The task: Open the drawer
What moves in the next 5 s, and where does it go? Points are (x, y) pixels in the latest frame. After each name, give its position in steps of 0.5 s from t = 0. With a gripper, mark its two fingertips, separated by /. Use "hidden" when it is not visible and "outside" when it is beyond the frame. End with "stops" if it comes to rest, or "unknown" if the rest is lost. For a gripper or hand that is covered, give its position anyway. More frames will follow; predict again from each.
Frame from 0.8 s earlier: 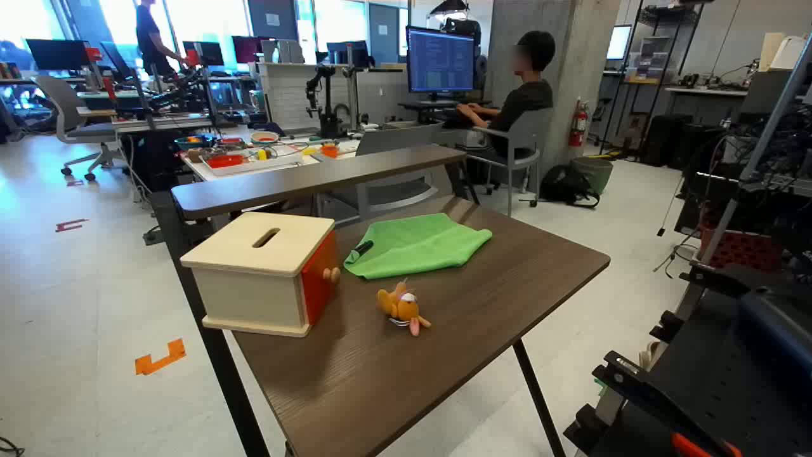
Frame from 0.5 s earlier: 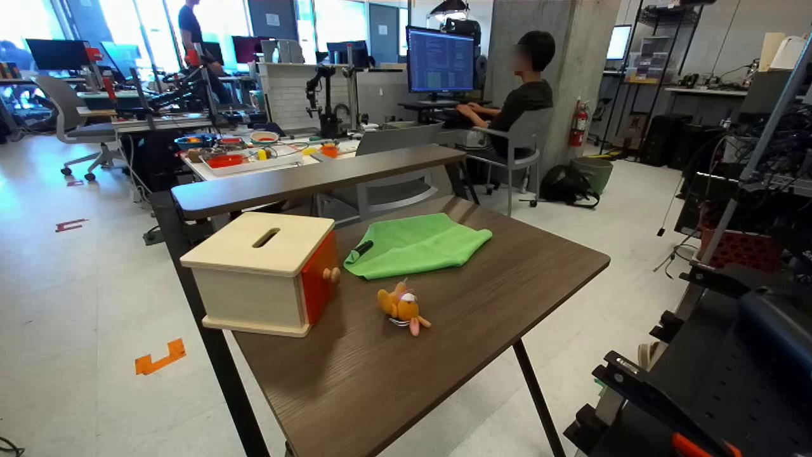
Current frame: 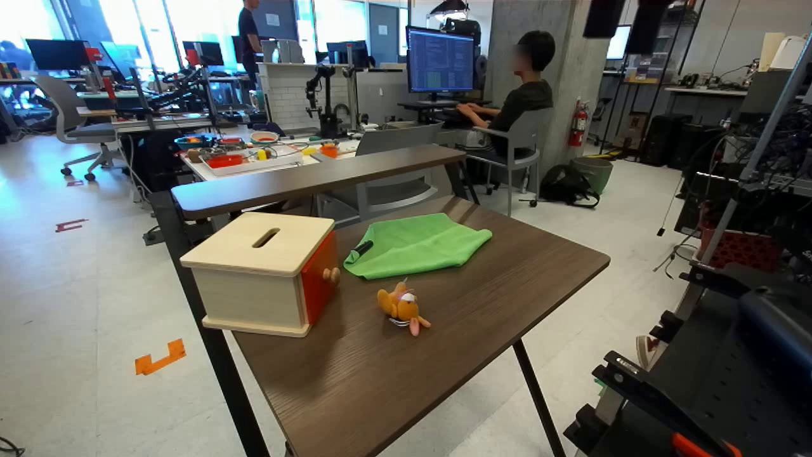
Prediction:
red-fronted wooden drawer: (279, 273) (279, 273) (279, 273) (279, 273) (279, 273) (279, 273) (279, 273) (277, 273) (277, 273) (280, 273) (301, 275)
gripper: (636, 53)/(600, 39) (487, 118)/(464, 131) (473, 130)/(450, 145) (457, 190)/(436, 214) (421, 260)/(402, 291) (372, 269)/(351, 300) (342, 263)/(321, 294) (336, 272)/(320, 297) (332, 281)/(326, 291) (336, 282)/(331, 291) (355, 283)/(350, 292)

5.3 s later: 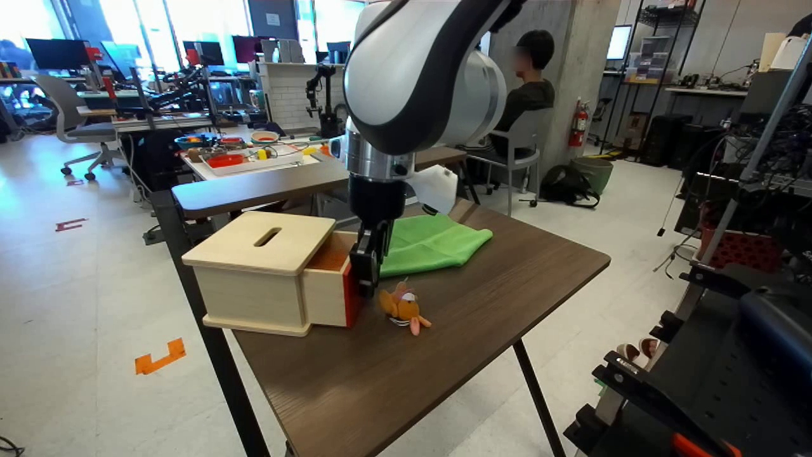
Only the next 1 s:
red-fronted wooden drawer: (316, 277) (331, 279) (334, 279)
orange plush toy: (402, 307) (413, 306) (419, 306)
gripper: (371, 286)/(367, 295) (387, 285)/(383, 296) (402, 267)/(390, 292)

